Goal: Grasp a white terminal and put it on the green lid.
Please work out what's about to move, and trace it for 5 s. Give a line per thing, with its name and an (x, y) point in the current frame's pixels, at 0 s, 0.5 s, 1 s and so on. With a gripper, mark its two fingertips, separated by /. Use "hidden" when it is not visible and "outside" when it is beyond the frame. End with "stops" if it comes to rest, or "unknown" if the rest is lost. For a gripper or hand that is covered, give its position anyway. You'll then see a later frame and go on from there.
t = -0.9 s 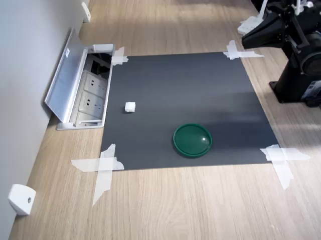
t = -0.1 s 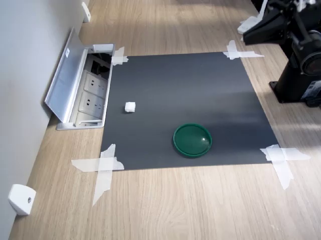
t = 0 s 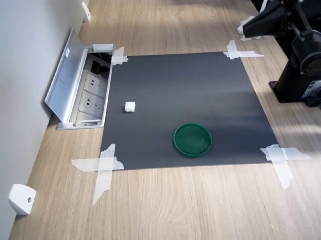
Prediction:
gripper: (244, 31)/(244, 31) (218, 28)/(218, 28) (178, 31)/(175, 25) (151, 45)/(140, 30) (141, 71)/(122, 58) (137, 83)/(117, 72) (137, 102)/(123, 89) (135, 106)/(127, 91) (133, 109)/(131, 93) (132, 114)/(131, 98) (127, 115)/(127, 99)

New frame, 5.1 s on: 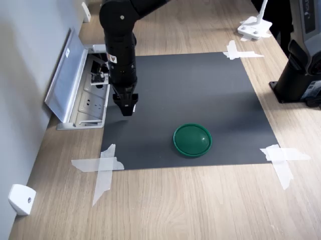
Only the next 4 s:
white terminal block: (130, 107) hidden hidden hidden hidden (194, 129) (193, 133) stops
gripper: (127, 115)/(127, 99) (129, 115)/(128, 99) (129, 112)/(129, 103) (132, 110)/(127, 101) (185, 128)/(173, 120) (202, 131)/(190, 124) (201, 137)/(184, 129) (202, 113)/(179, 97) (229, 41)/(229, 41)

